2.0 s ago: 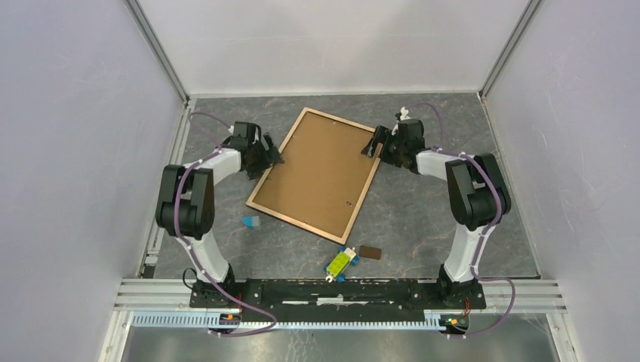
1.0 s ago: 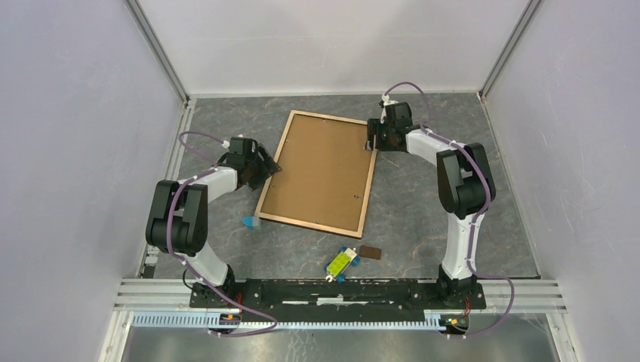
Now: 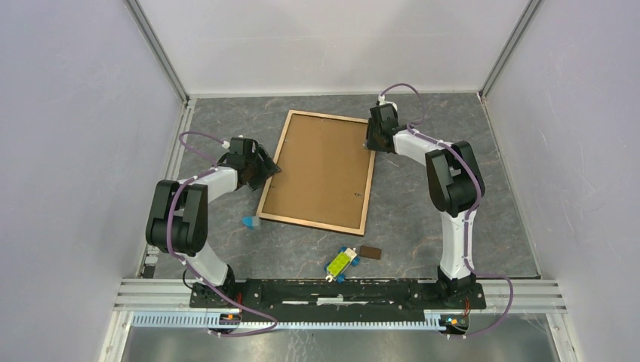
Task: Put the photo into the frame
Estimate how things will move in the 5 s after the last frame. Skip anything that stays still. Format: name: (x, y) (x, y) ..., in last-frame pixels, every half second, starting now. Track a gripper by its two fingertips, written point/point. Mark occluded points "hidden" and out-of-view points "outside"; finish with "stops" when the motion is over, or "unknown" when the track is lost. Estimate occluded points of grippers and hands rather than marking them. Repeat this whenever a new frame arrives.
robot's right gripper: (369, 146)/(377, 147) (367, 145)/(380, 146) (369, 144)/(377, 146) (372, 144)/(376, 145) (362, 152)/(385, 150) (357, 189)/(378, 183) (358, 195)/(375, 189) (360, 193)/(374, 189) stops

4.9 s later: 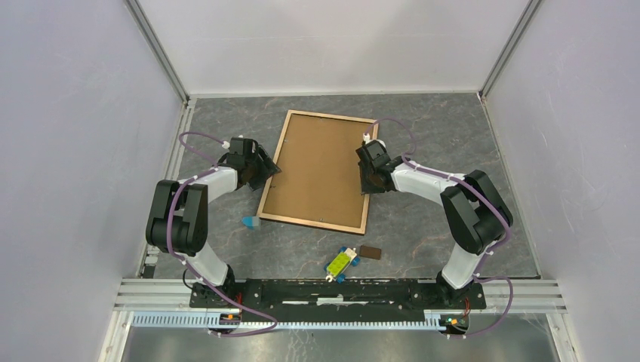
robot's left gripper: (267, 181)/(281, 171) (267, 181)/(281, 171) (267, 181)/(281, 171) (267, 181)/(281, 171) (267, 181)/(281, 171) (267, 182)/(281, 171) (267, 182)/(283, 169) (267, 183)/(285, 169) (288, 179)/(310, 170) (322, 199)/(347, 199) (341, 202)/(368, 210)
robot's right gripper: (364, 191)/(369, 191) (365, 190)/(369, 191) (359, 192)/(370, 192) (364, 192)/(369, 192) (364, 192)/(369, 192) (358, 191)/(372, 191) (366, 183)/(373, 183) (367, 183)/(371, 183) (367, 183)/(370, 184) (365, 185)/(368, 186) (357, 174)/(359, 175)

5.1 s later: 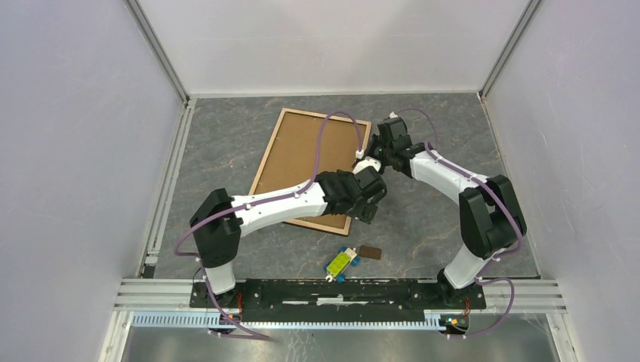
picture frame with photo: (311, 170) (311, 170) (311, 170) (311, 170) (311, 170) (316, 170) (328, 170) (326, 167) (322, 166) stops
robot's left gripper: (340, 202)/(366, 213) (323, 197)/(350, 209) (306, 195)/(333, 203) (306, 203)/(332, 210) (300, 202)/(326, 207) (299, 203)/(325, 205) (308, 202)/(333, 205) (331, 197)/(356, 207) (333, 199)/(355, 217) (316, 200)/(338, 221) (304, 192)/(330, 206)
robot's right gripper: (354, 166)/(354, 166) (349, 158)/(366, 162) (353, 170)/(376, 169) (355, 177)/(366, 179) (356, 180)/(364, 183) (359, 183)/(361, 184) (366, 193)/(368, 195) (363, 190)/(365, 192) (359, 184)/(359, 184) (355, 173)/(360, 178) (358, 183)/(366, 190)

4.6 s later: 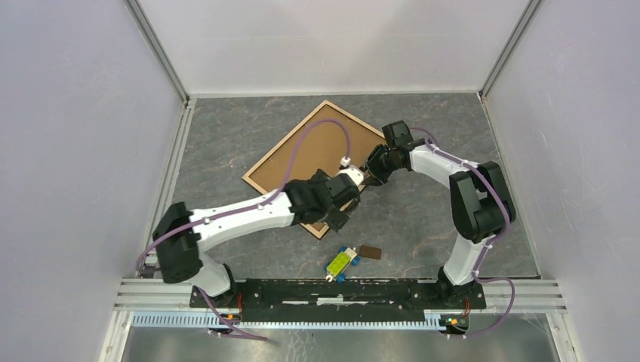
picture frame with photo: (321, 166) (320, 165) (320, 165) (319, 164) (320, 163) (321, 162) (323, 159) (326, 155) (337, 148) (308, 141) (274, 143)
robot's left gripper: (313, 198)/(336, 216) (307, 194)/(332, 208) (307, 201)/(332, 214) (315, 202)/(339, 217) (324, 196)/(343, 216) (328, 192)/(339, 212) (328, 192)/(332, 202) (327, 185)/(330, 191) (342, 150)/(348, 156) (297, 128)/(304, 130) (250, 147)/(255, 143)
robot's right gripper: (355, 175)/(362, 182) (358, 184)/(366, 192) (358, 184)/(364, 190) (360, 188)/(360, 188) (360, 186)/(360, 187) (361, 188)/(361, 188) (361, 186)/(361, 186) (369, 141)/(385, 155) (431, 107)/(466, 111) (424, 126)/(458, 128) (416, 135)/(448, 135)

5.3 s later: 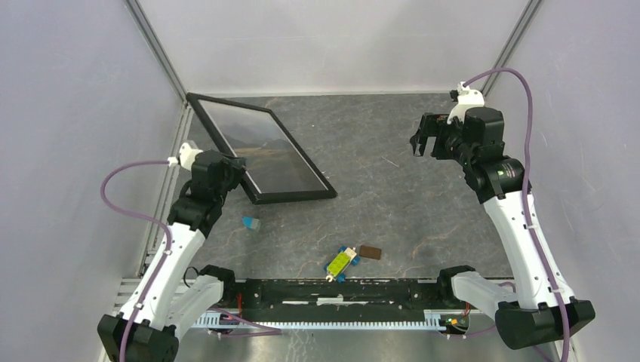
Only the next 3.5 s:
picture frame with photo: (260, 150) (240, 141) (234, 135) (238, 133) (249, 134) (253, 140) stops
robot's left gripper: (238, 163)/(242, 158) (228, 162)/(228, 156) (232, 160)/(232, 154) (239, 161)/(238, 155) (255, 182)/(255, 169) (258, 197)/(257, 172) (236, 169)/(240, 141) (229, 127)/(250, 122)
robot's right gripper: (412, 138)/(443, 138) (408, 146)/(437, 145) (406, 149)/(435, 148) (404, 151)/(431, 150) (404, 150)/(431, 150) (405, 152)/(432, 151) (410, 144)/(440, 139) (444, 142)/(481, 132)

